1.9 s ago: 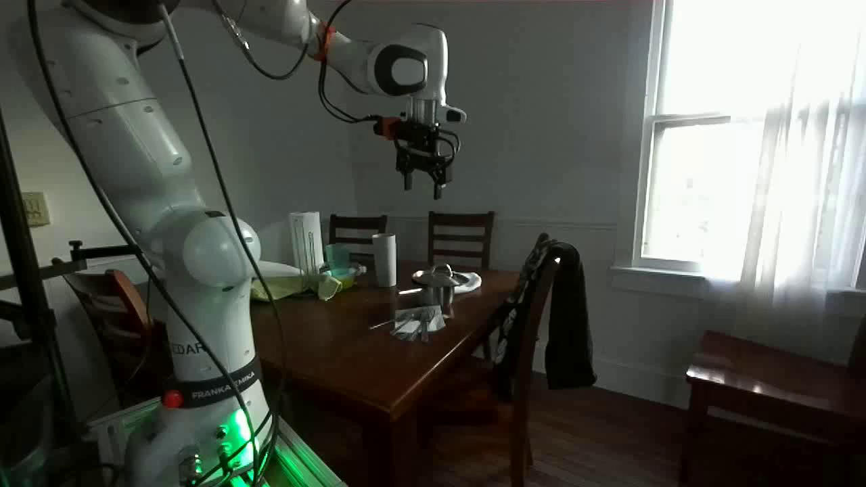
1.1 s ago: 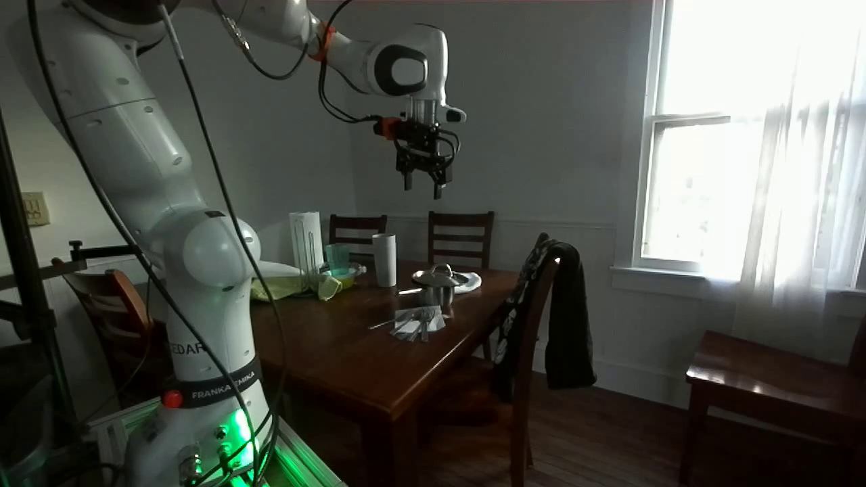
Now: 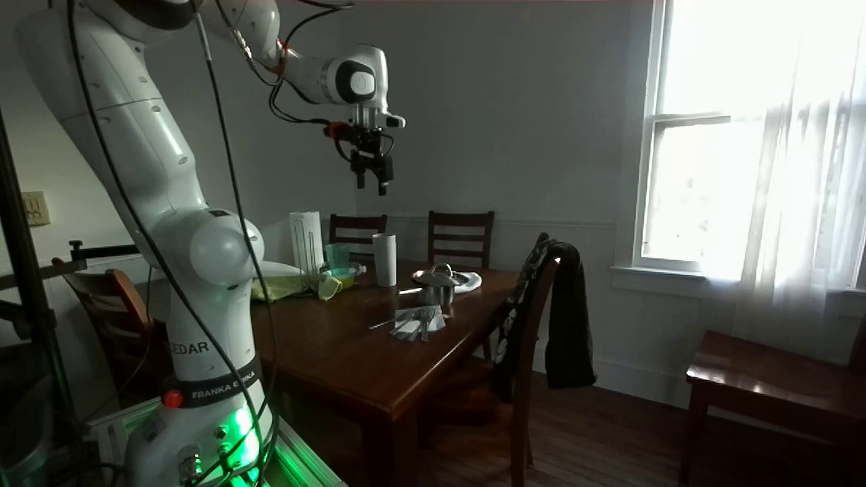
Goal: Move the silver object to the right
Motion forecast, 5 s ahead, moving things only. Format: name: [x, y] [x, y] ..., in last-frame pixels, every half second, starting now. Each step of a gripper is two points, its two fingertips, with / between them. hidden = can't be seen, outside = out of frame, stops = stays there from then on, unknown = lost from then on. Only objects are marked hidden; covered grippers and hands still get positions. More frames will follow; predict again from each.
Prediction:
gripper: [383, 195]/[364, 189] [346, 201]/[330, 196] [326, 204]/[313, 201] [326, 204]/[312, 201] [315, 209]/[301, 206] [311, 220]/[297, 217] [314, 227]/[299, 224] [320, 230]/[307, 227] [318, 236]/[310, 234] stops

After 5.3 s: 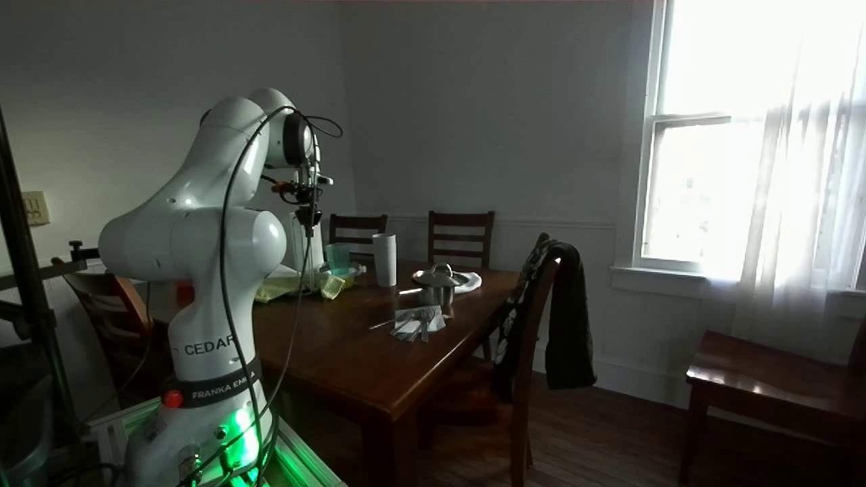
silver paper towel holder: [309, 260] [306, 253] [309, 252] [316, 253] [332, 255] [351, 259] [365, 261] [379, 264] stops
gripper: [311, 236]/[310, 236] [313, 227]/[312, 227] [313, 226]/[312, 226] [323, 221]/[322, 221] [337, 223]/[336, 223] [355, 232]/[355, 232] [369, 235]/[369, 235] [375, 241]/[375, 241] stops

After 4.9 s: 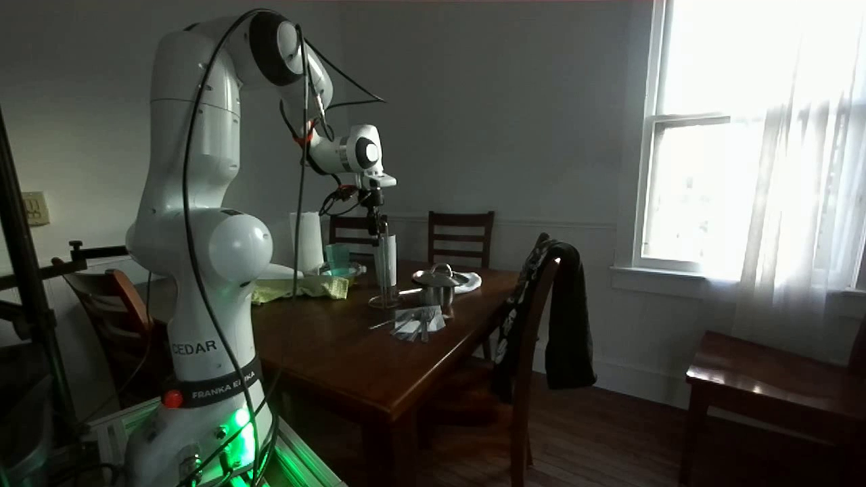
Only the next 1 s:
gripper: [377, 245]/[379, 241] [373, 232]/[369, 226] [364, 210]/[351, 208]

